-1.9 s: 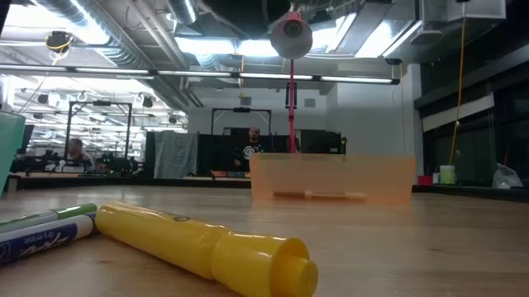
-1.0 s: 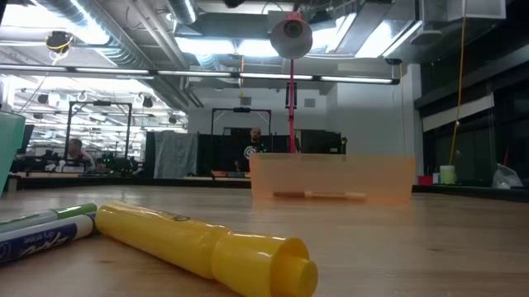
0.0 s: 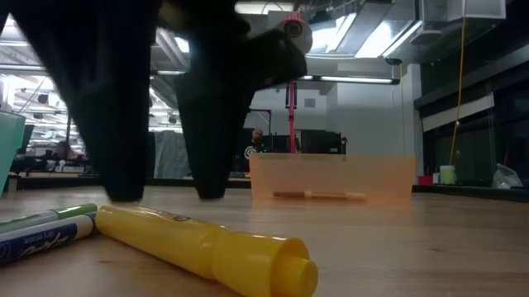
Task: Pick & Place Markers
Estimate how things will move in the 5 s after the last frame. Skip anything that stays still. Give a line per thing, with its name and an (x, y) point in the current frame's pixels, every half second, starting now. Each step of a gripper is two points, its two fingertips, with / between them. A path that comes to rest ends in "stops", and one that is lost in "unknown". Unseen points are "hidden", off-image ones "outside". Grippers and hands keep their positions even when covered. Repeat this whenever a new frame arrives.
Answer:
yellow highlighter: (207, 249) (207, 249) (211, 248) (213, 244) (253, 93) (98, 14) hidden (29, 6) hidden hidden hidden
blue Expo marker: (43, 238) (43, 238) (41, 237) (40, 228) (51, 226) stops
robot's left gripper: (211, 189)/(140, 189) (211, 247)/(144, 268) (186, 263)/(148, 274) (198, 246)/(179, 251) (256, 113)/(245, 110) outside outside (37, 24)/(4, 10) outside outside outside

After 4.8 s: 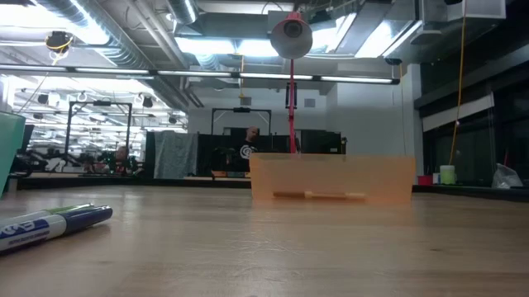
robot's left gripper: outside outside outside outside outside outside outside outside outside (214, 57)/(200, 39) (125, 79)/(115, 64)

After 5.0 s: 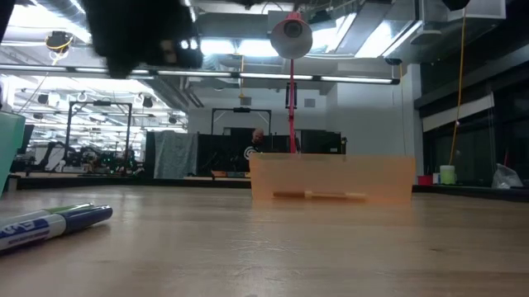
blue Expo marker: (51, 226) (51, 226) (51, 226) (51, 226) (51, 226) (51, 226) (70, 235) (195, 265) hidden hidden hidden
green Expo marker: (43, 219) (43, 219) (43, 219) (43, 219) (43, 219) (43, 219) (56, 228) (122, 259) (290, 265) (447, 268) (518, 268)
robot's left gripper: (125, 79)/(115, 64) (15, 122)/(15, 122) outside (13, 175)/(13, 175) (6, 201)/(6, 201) outside (13, 234)/(13, 234) (83, 204)/(83, 203) (217, 90)/(217, 90) (375, 10)/(376, 9) outside

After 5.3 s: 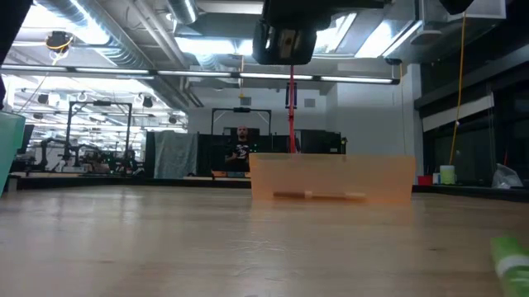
green Expo marker: (513, 271) (506, 271) (500, 271) stops
robot's left gripper: outside outside outside outside (212, 29)/outside (189, 7)/outside outside outside (142, 2)/outside stops

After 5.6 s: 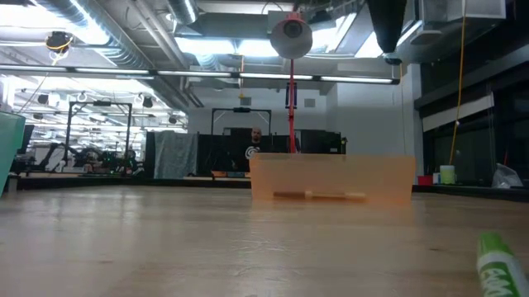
green Expo marker: (500, 271) (500, 271) (500, 271) (500, 271) (500, 271) (447, 272) (343, 276) (354, 277) (350, 277) (328, 254) (282, 196)
robot's right gripper: (489, 53)/(378, 74) (452, 75)/(360, 96) (489, 108)/(377, 129) (518, 226)/(386, 218) (509, 292)/(386, 262) outside/(380, 279) outside/(421, 295) outside outside/(408, 292) (416, 294)/(401, 288) (355, 237)/(345, 234)

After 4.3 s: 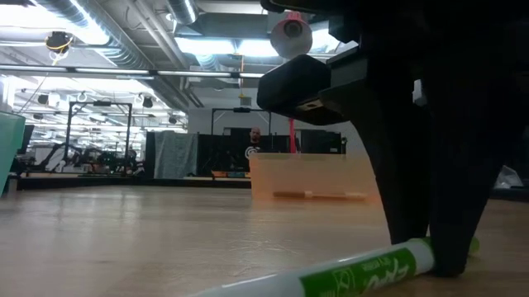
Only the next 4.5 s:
green Expo marker: (347, 277) (300, 219) (260, 165) (247, 124) (250, 111) (256, 112) (243, 109) (241, 108) (268, 71) (295, 35)
robot's right gripper: outside/(405, 292) (372, 261)/(360, 256) (326, 185)/(320, 183) (280, 134)/(277, 133) (275, 113)/(274, 113) (280, 114)/(280, 114) (264, 113)/(264, 113) (260, 112)/(260, 113) (270, 84)/(270, 85) (302, 37)/(301, 38)

